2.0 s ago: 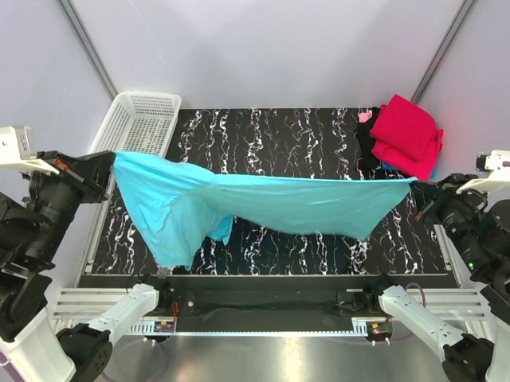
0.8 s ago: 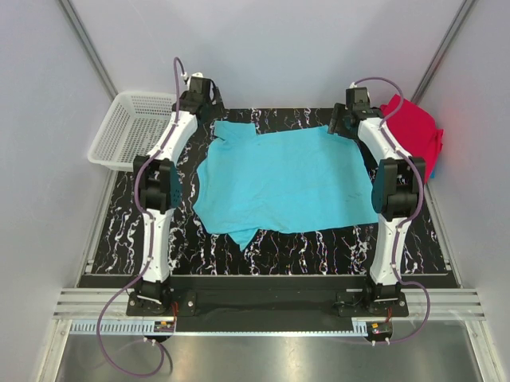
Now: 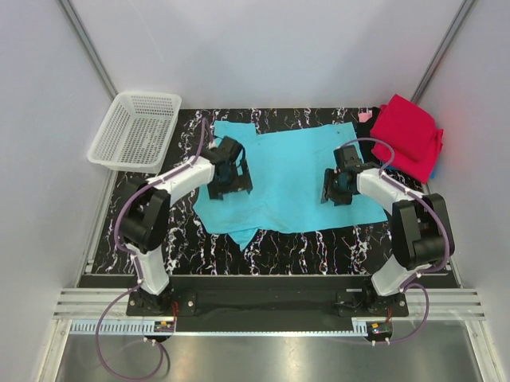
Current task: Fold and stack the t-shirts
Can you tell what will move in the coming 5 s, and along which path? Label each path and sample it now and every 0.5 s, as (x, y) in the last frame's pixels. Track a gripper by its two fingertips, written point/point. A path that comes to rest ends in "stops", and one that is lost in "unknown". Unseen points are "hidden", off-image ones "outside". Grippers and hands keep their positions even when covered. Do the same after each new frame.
robot's left gripper: (224, 198)/(248, 191) (218, 212)/(243, 207) (215, 213)/(240, 208) (207, 196)/(230, 188) (217, 194)/(242, 188) (228, 226)/(241, 223) (238, 215)/(249, 212) (239, 216)/(249, 213) (241, 213)/(249, 211) (238, 226)/(244, 225) (233, 245)/(239, 244)
robot's right gripper: (322, 201)/(334, 203) (320, 205)/(331, 208) (315, 202)/(326, 204) (313, 198)/(324, 200) (313, 199)/(324, 201) (315, 193)/(326, 195) (316, 194)/(327, 196) (316, 194)/(327, 196) stops

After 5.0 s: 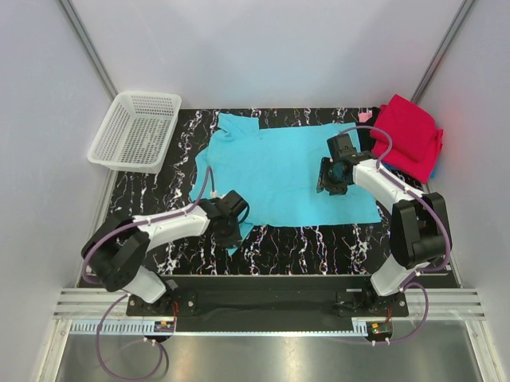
turquoise t-shirt: (282, 177) (277, 188) (277, 188) (277, 188) (278, 189) (276, 193) (272, 200) (268, 208) stops
robot's left gripper: (232, 247)/(238, 246) (221, 278)/(227, 277) (213, 255)/(224, 253) (224, 225)/(233, 222) (231, 223)/(239, 221) (227, 226)/(236, 224) (216, 248)/(225, 246) (217, 223)/(228, 220) (191, 166)/(215, 155) (192, 141)/(209, 131) (200, 138)/(211, 131)
robot's right gripper: (319, 191)/(329, 193) (318, 190)/(329, 193) (315, 191)/(330, 194) (318, 204)/(335, 207) (320, 210)/(336, 212) (323, 223)/(338, 225) (314, 235)/(329, 238) (310, 204)/(330, 207) (318, 170)/(343, 174) (311, 144)/(335, 146) (309, 154)/(332, 156)

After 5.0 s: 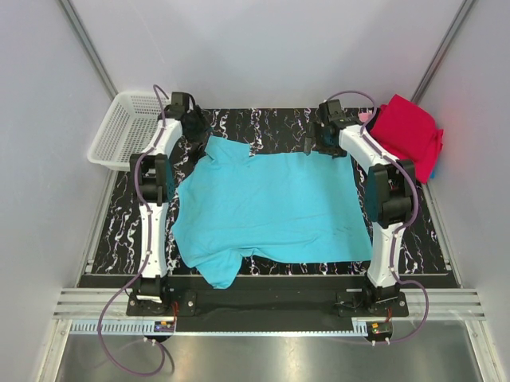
robot's left gripper: (200, 138)/(211, 131) (204, 140)/(212, 134) (209, 140)/(215, 135) (210, 140)/(213, 139) (211, 140)/(211, 140) (212, 143)/(212, 143) (212, 134)/(212, 134) (215, 135)/(215, 135) (215, 136)/(215, 136) (213, 131)/(213, 131) (210, 133)/(210, 133)
robot's right gripper: (309, 154)/(332, 156) (309, 156)/(332, 159) (310, 157)/(333, 160) (310, 154)/(334, 157) (311, 156)/(334, 160) (325, 151)/(346, 158) (335, 146)/(354, 153) (339, 150)/(353, 154) (346, 153)/(346, 153) (348, 158)/(348, 158) (353, 154)/(353, 154)

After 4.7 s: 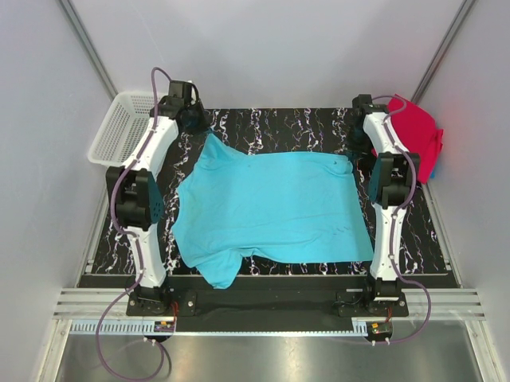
turquoise t-shirt: (267, 209) (267, 210) (267, 216) (267, 221) (268, 226) stops
robot's left gripper: (211, 130)/(211, 130) (211, 139)/(211, 139) (202, 156)/(202, 156) (196, 191)/(196, 191) (185, 214)/(198, 208) (189, 213)/(197, 209) (201, 220)/(207, 217) (194, 227)/(199, 225) (187, 228)/(192, 225) (190, 223)/(195, 221) (191, 223)/(197, 221)
robot's right gripper: (351, 160)/(351, 160) (351, 160)/(351, 160) (356, 173)/(356, 173) (358, 199)/(358, 199) (354, 210)/(370, 216) (351, 202)/(364, 208) (341, 211)/(350, 216) stops

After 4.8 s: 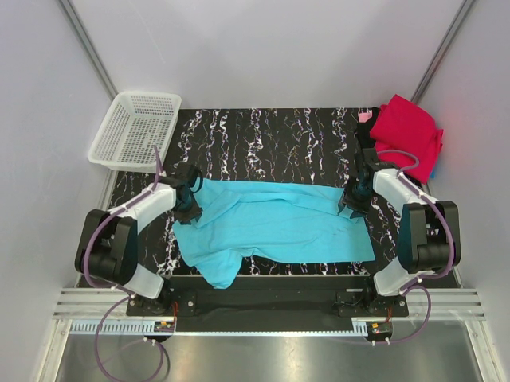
robot's left gripper: (191, 222)/(196, 219) (195, 221)/(198, 219) (191, 220)/(196, 218) (190, 216)/(196, 214) (192, 220)/(197, 217) (193, 221)/(198, 218) (194, 220)/(196, 220) (195, 213)/(195, 213) (193, 195)/(193, 195) (185, 187)/(185, 187) (184, 189)/(184, 189)
robot's right gripper: (340, 212)/(350, 216) (340, 212)/(350, 216) (340, 212)/(350, 216) (340, 212)/(350, 217) (341, 213)/(351, 217) (341, 213)/(351, 217) (341, 213)/(351, 217) (341, 213)/(351, 217) (343, 211)/(357, 217) (347, 212)/(360, 218) (353, 213)/(365, 219)

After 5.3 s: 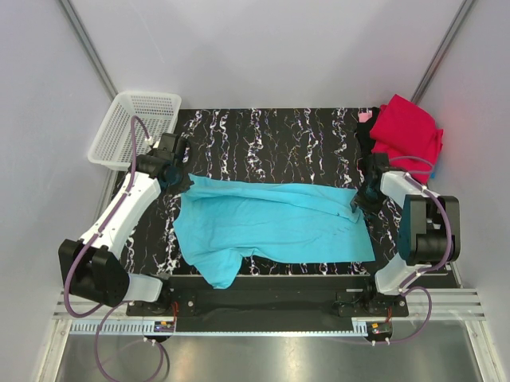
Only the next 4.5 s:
robot's left gripper: (184, 190)/(184, 190) (184, 191)/(184, 191) (184, 191)/(184, 191) (184, 193)/(184, 193) (184, 193)/(184, 193) (183, 193)/(183, 193) (182, 191)/(182, 191) (178, 216)/(178, 216) (182, 242)/(186, 240) (193, 236)/(195, 234)
robot's right gripper: (355, 211)/(364, 217) (354, 211)/(357, 213) (357, 212)/(362, 215) (359, 210)/(363, 212) (357, 210)/(361, 212) (358, 213)/(358, 213) (364, 197)/(364, 197) (368, 215)/(368, 215) (360, 216)/(366, 221) (355, 209)/(355, 209)

